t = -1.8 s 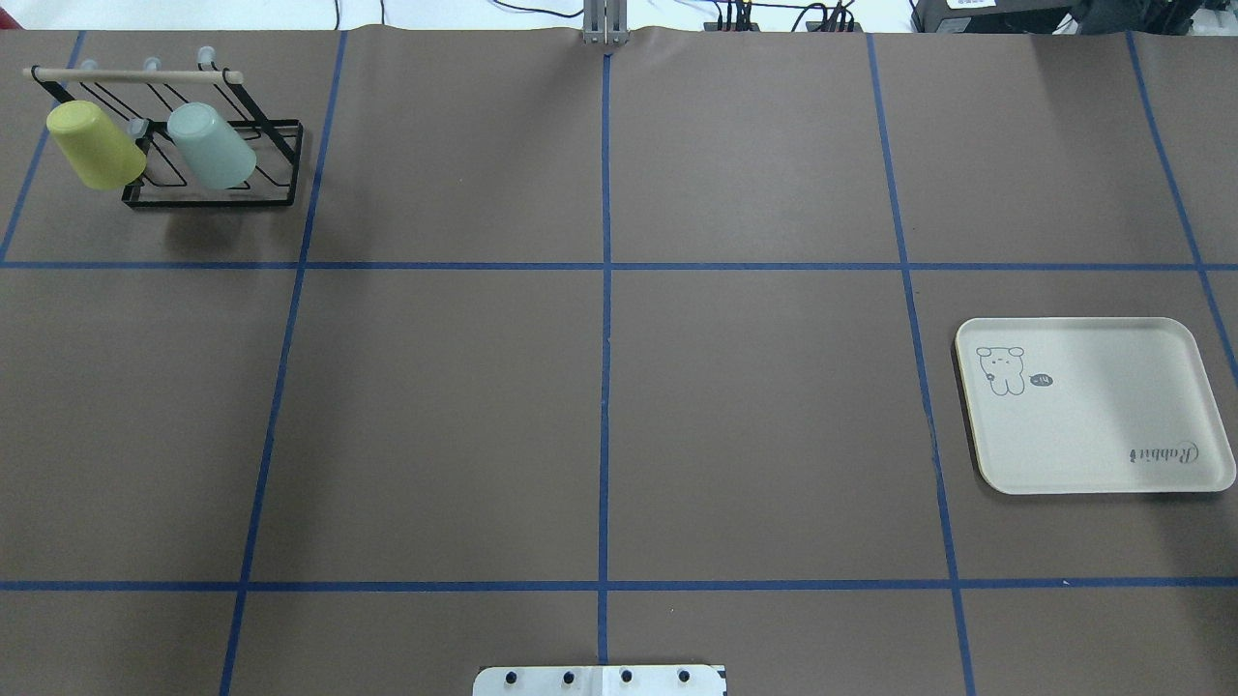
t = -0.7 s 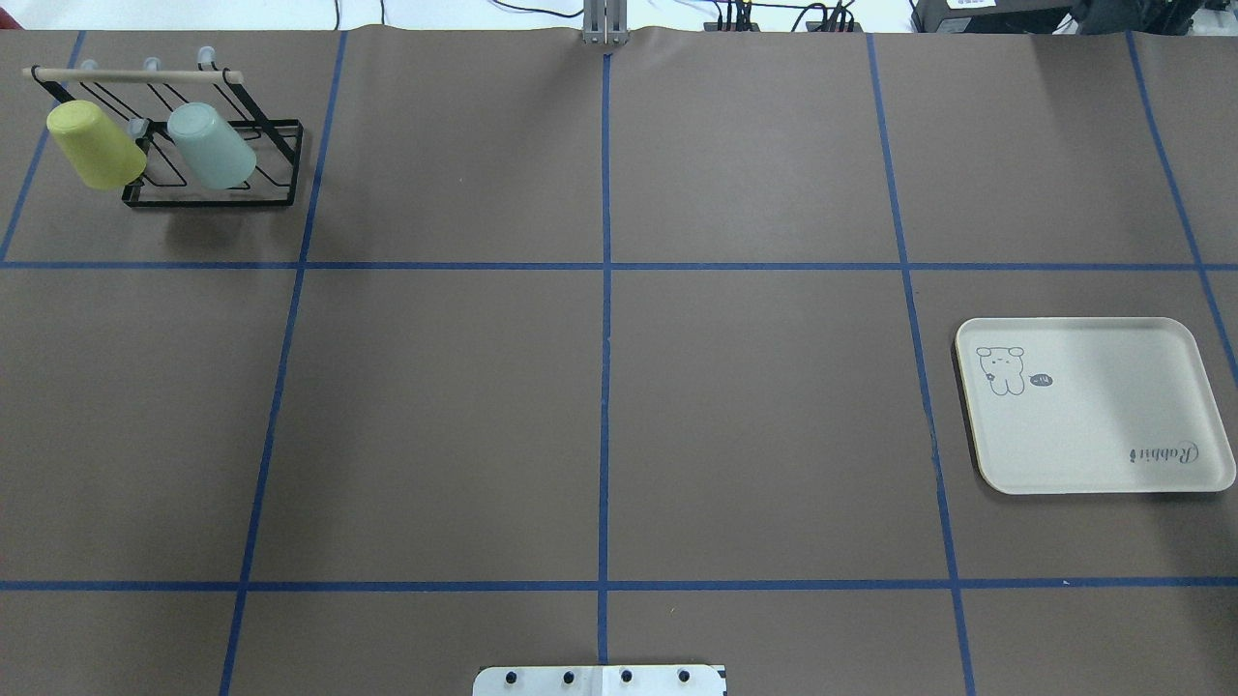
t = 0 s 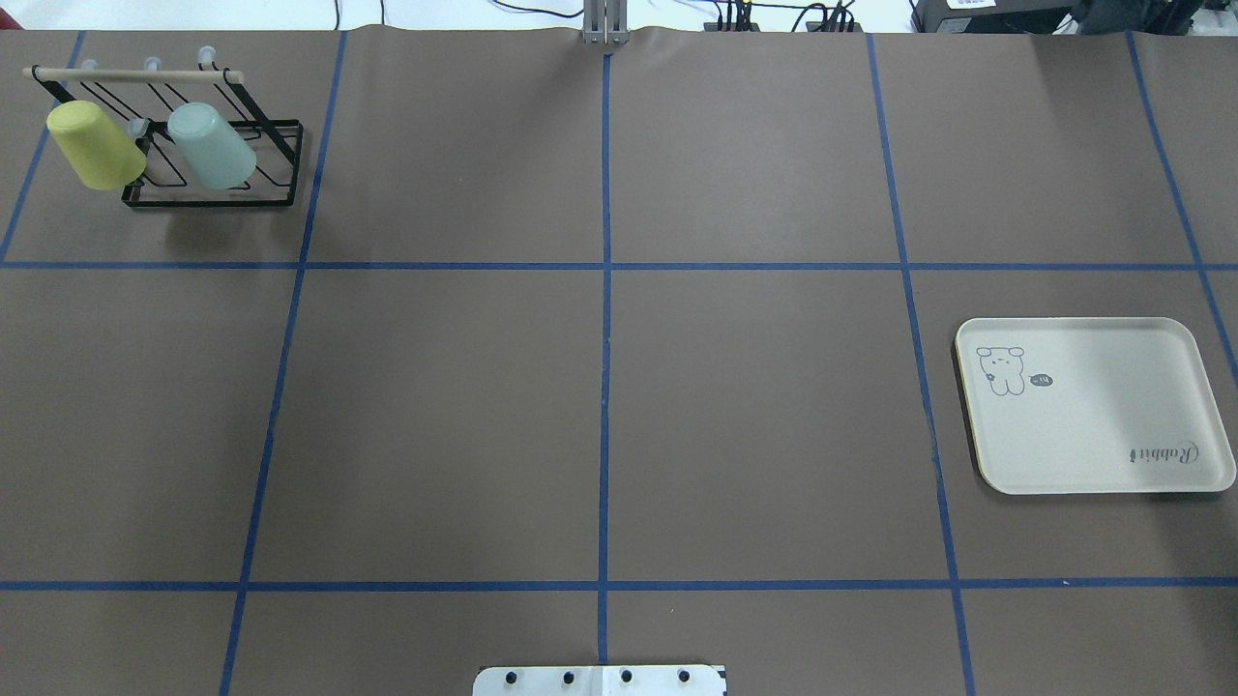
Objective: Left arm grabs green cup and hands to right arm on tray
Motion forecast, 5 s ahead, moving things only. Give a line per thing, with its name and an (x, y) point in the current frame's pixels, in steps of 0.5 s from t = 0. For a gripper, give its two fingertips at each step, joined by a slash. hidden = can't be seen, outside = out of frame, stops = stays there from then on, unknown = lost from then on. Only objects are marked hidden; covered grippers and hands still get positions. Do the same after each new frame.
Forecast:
robot's left gripper: outside outside/(2, 131) (51, 91)/(118, 107) (115, 96)/(185, 114) (143, 113)/(214, 133) (160, 122)/(228, 141) (169, 123)/(236, 142) (179, 129)/(236, 145) stops

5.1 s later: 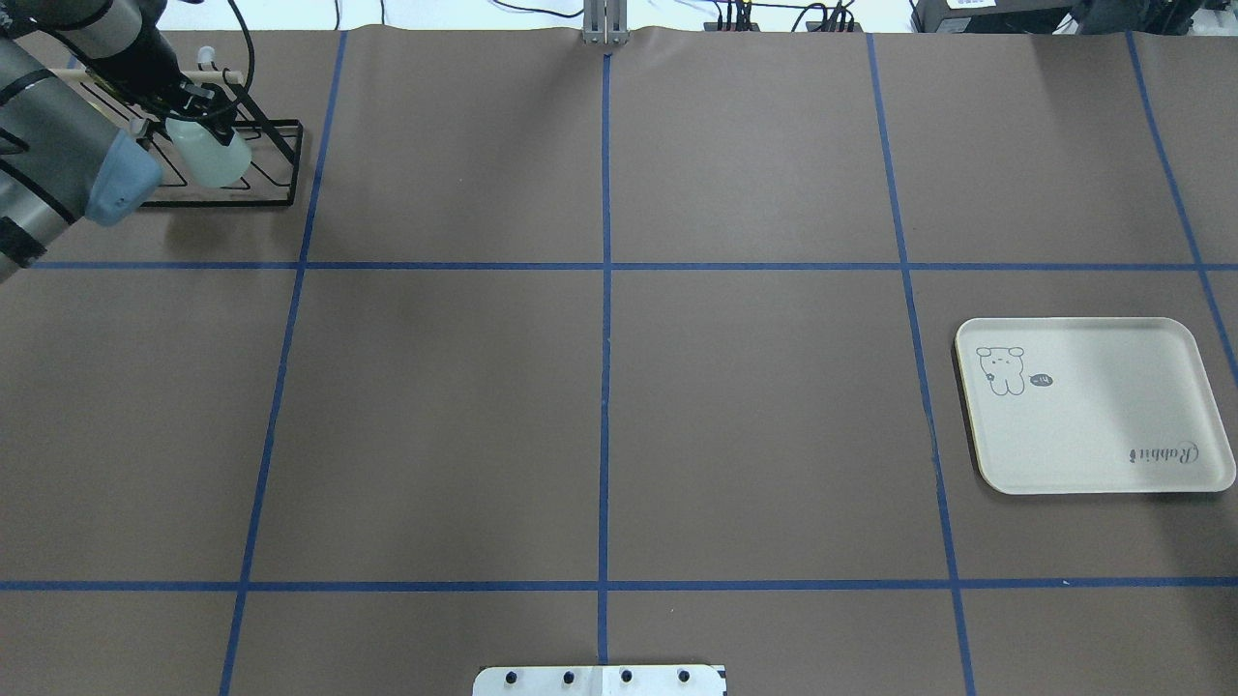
pale green cup: (207, 143) (194, 117) (182, 91) (201, 84) (229, 83) (336, 144) (443, 205) (542, 263) (586, 307) (582, 302) (584, 315)
robot's left gripper: (181, 125)/(228, 139) (181, 105)/(229, 120) (151, 65)/(205, 81) (132, 47)/(191, 58) (194, 69)/(250, 66) (331, 165)/(384, 151) (452, 240)/(500, 211) (504, 269)/(547, 229) (545, 314)/(580, 264) (551, 325)/(573, 268) (554, 327)/(557, 261)
robot's right gripper: outside outside outside outside outside (1203, 241)/outside (1096, 186)/(1122, 236) (975, 135)/(987, 197) (846, 182)/(858, 244) (821, 243)/(803, 301) (830, 268)/(789, 324)

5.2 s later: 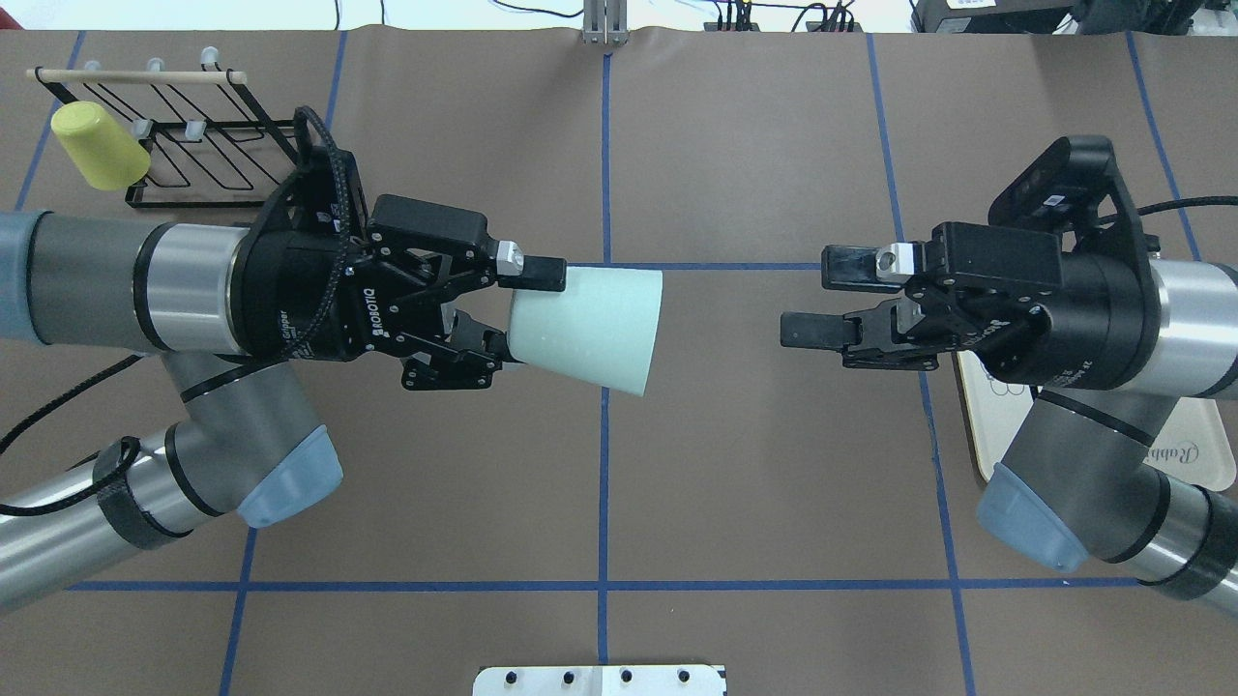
pale green cup: (586, 327) (618, 343) (630, 342) (635, 341) (636, 342) (638, 339) (643, 329) (649, 319) (663, 308) (690, 296) (736, 267)
robot's left gripper: (564, 345)/(568, 280) (591, 361)/(599, 299) (602, 361)/(611, 298) (607, 359)/(616, 296) (609, 359)/(619, 296) (609, 359)/(618, 296) (609, 359)/(619, 296) (610, 359)/(619, 295) (595, 356)/(605, 269) (584, 345)/(593, 261) (578, 336)/(596, 262)
robot's right gripper: (818, 267)/(778, 324) (749, 236)/(729, 301) (708, 237)/(699, 304) (689, 246)/(685, 313) (667, 252)/(669, 307) (664, 255)/(667, 304) (665, 255)/(668, 304) (659, 273)/(661, 294) (668, 281)/(668, 283) (701, 265)/(701, 267) (745, 217)/(746, 219)

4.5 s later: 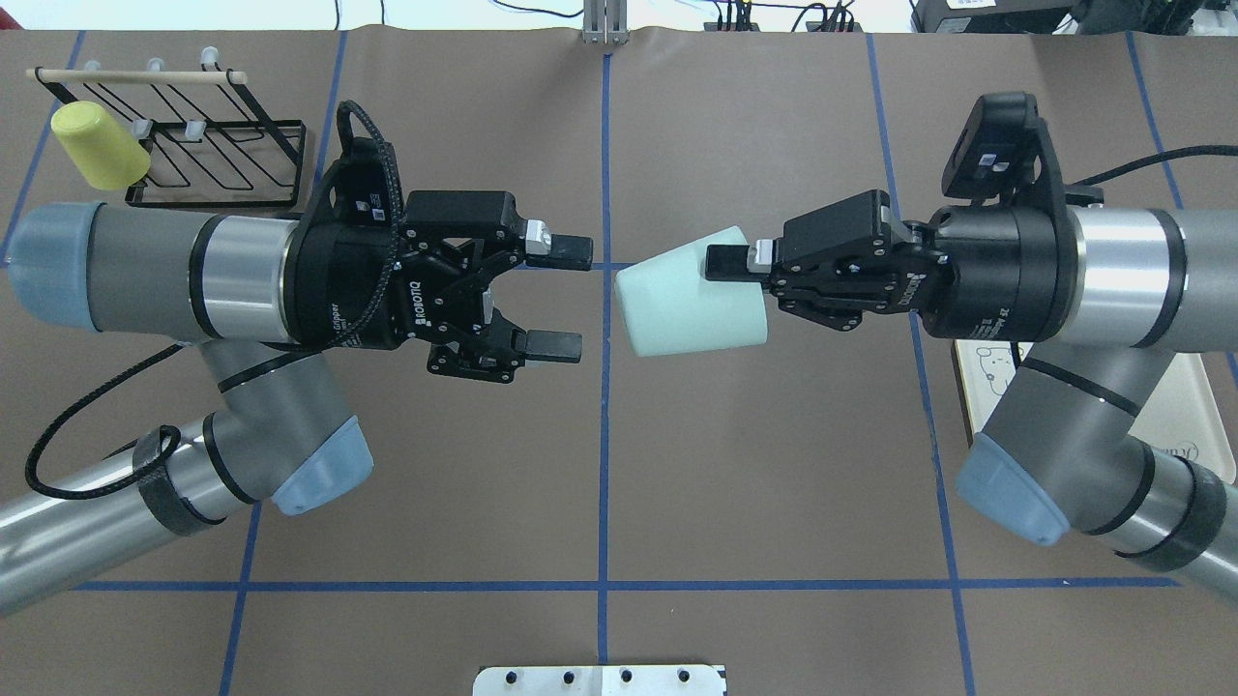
pale green cup: (691, 296) (738, 266) (785, 237) (873, 258) (970, 289) (1052, 319) (1104, 345) (1150, 369) stops
robot's left gripper: (583, 345)/(593, 261) (578, 335)/(596, 262) (560, 302)/(598, 238) (486, 262)/(540, 211) (411, 263)/(468, 227) (318, 268)/(374, 251) (218, 245)/(274, 246) (69, 231)/(128, 247) outside outside outside
robot's right gripper: (703, 263)/(703, 265) (746, 215)/(747, 217) (779, 192)/(780, 194) (824, 232)/(826, 233) (914, 272)/(917, 272) (1024, 310)/(1027, 309) (1090, 349)/(1092, 349) (1114, 372)/(1117, 372) (1119, 377)/(1121, 376) (1111, 369)/(1113, 368) (1123, 364)/(1125, 364)

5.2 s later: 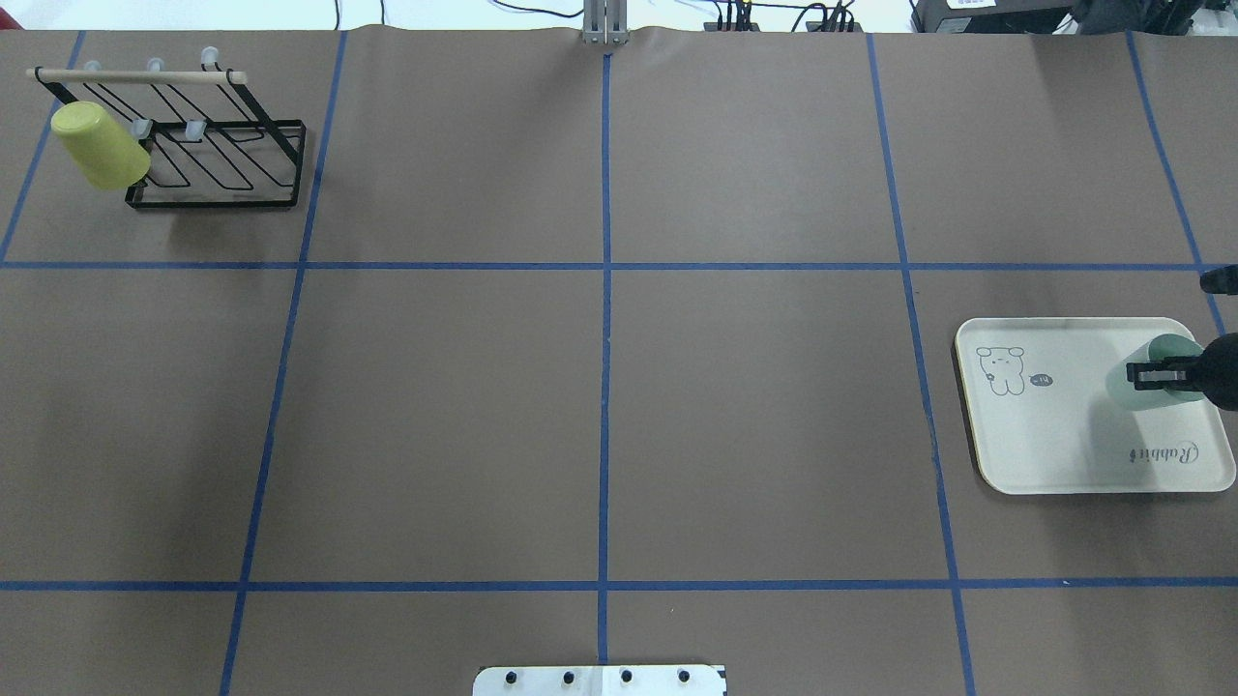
pale green cup: (1157, 373) (1126, 389) stops
robot's right gripper: (1125, 372)/(1127, 372) (1092, 391)/(1099, 391) (1069, 401)/(1127, 397) (1123, 370)/(1196, 366) (1206, 349)/outside outside outside outside outside outside outside

